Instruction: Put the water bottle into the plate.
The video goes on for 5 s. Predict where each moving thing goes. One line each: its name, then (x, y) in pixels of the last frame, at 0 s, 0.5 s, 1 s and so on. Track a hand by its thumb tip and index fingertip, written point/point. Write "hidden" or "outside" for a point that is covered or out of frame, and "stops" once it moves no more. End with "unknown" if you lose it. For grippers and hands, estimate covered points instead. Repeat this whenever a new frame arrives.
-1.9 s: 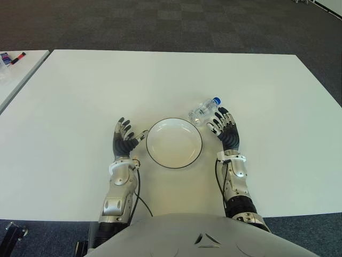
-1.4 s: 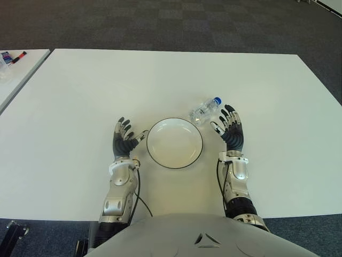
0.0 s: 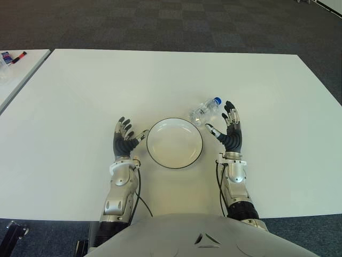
left robot hand: (148, 131)/(121, 120) (148, 131)/(121, 119) (149, 130)/(121, 119) (149, 130)/(122, 119) (149, 129)/(122, 118) (150, 128)/(123, 118) (151, 128)/(124, 117) (152, 127)/(125, 116) (152, 127)/(125, 115) (153, 127)/(126, 115) (155, 127)/(128, 115)
right robot hand: (206, 125)/(228, 102) (204, 130)/(228, 101) (204, 136)/(223, 99) (206, 132)/(224, 97) (210, 125)/(226, 87) (212, 118)/(226, 77) (209, 111)/(216, 70) (205, 104)/(207, 63) (204, 102)/(203, 60) (209, 108)/(204, 69) (216, 116)/(207, 79)

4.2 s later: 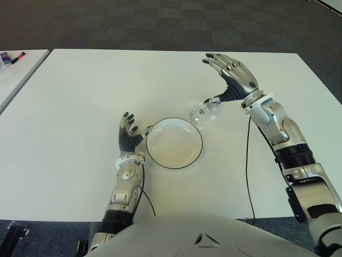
right robot hand: (205, 102)/(203, 60) (212, 112)/(206, 74) (216, 117)/(208, 80) (217, 118)/(210, 80) (213, 117)/(211, 82) (213, 120)/(214, 87) (215, 120)/(217, 87) (215, 122)/(217, 89) (214, 123)/(216, 91) (213, 123)/(214, 91) (211, 122)/(210, 90)

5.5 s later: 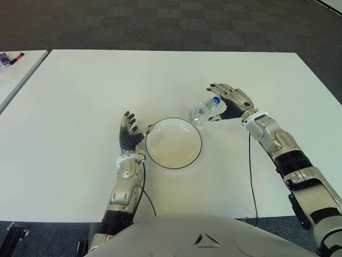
right robot hand: (208, 120)/(207, 89) (206, 119)/(203, 90) (205, 119)/(200, 90) (204, 119)/(199, 90) (202, 120)/(196, 92) (200, 122)/(192, 94) (200, 122)/(190, 96) (199, 123)/(188, 97) (200, 123)/(188, 98) (201, 124)/(189, 99) (204, 124)/(192, 99)

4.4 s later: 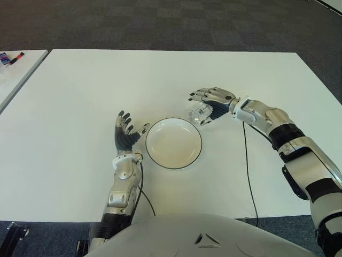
right robot hand: (201, 124)/(189, 99) (203, 124)/(192, 99) (205, 123)/(194, 99) (207, 123)/(197, 99) (209, 123)/(198, 100) (210, 123)/(200, 100) stops

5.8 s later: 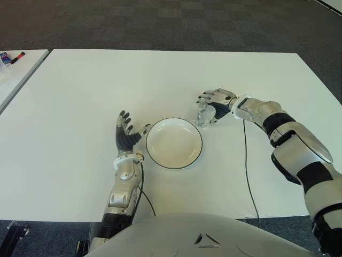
right robot hand: (211, 123)/(197, 102) (211, 124)/(198, 101) (210, 125)/(199, 101) (208, 123)/(198, 100) (205, 121)/(198, 100) (205, 121)/(200, 102) (203, 119)/(200, 101) (201, 117)/(199, 100) (201, 115)/(198, 97) (200, 113)/(198, 95) (201, 114)/(195, 95)

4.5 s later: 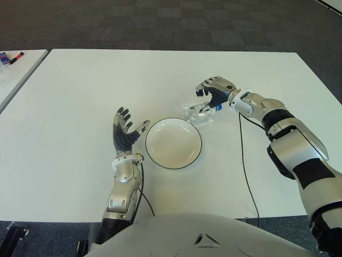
left robot hand: (149, 121)/(119, 110) (150, 121)/(120, 110) (151, 121)/(120, 110) (151, 121)/(120, 110) (150, 121)/(120, 110) (150, 121)/(120, 110) (150, 121)/(120, 110) (151, 122)/(120, 111) (153, 124)/(122, 113) (151, 127)/(118, 115) (148, 132)/(115, 121)
right robot hand: (200, 112)/(198, 95) (201, 114)/(195, 95) (203, 117)/(192, 96) (205, 119)/(191, 97) (205, 119)/(191, 98) (205, 119)/(191, 98) (206, 119)/(192, 99) (205, 119)/(191, 99) (203, 119)/(189, 100) (202, 122)/(188, 104) (202, 125)/(188, 108)

